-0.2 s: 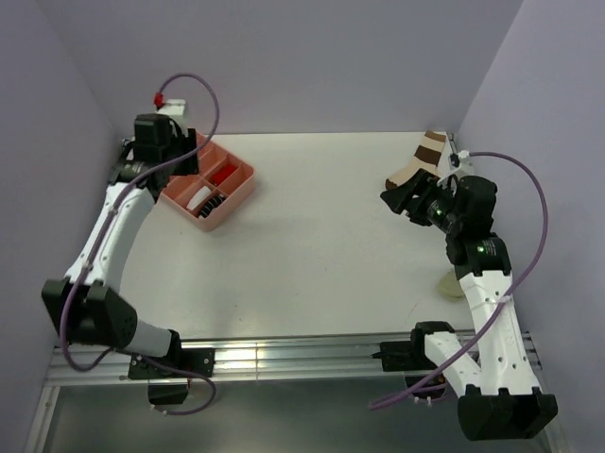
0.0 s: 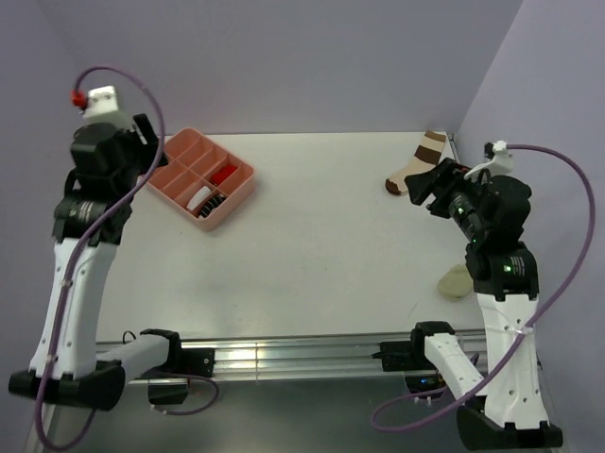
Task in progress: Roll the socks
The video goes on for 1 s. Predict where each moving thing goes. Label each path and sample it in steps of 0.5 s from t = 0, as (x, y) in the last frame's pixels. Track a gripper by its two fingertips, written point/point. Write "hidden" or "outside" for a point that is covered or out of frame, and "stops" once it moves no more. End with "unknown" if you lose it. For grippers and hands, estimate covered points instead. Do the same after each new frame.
robot's left gripper: (129, 147)/(158, 140) (42, 217)/(83, 190) (49, 255)/(89, 225)
robot's right gripper: (408, 177)/(431, 185) (434, 190)/(468, 200) (435, 209)/(469, 220)

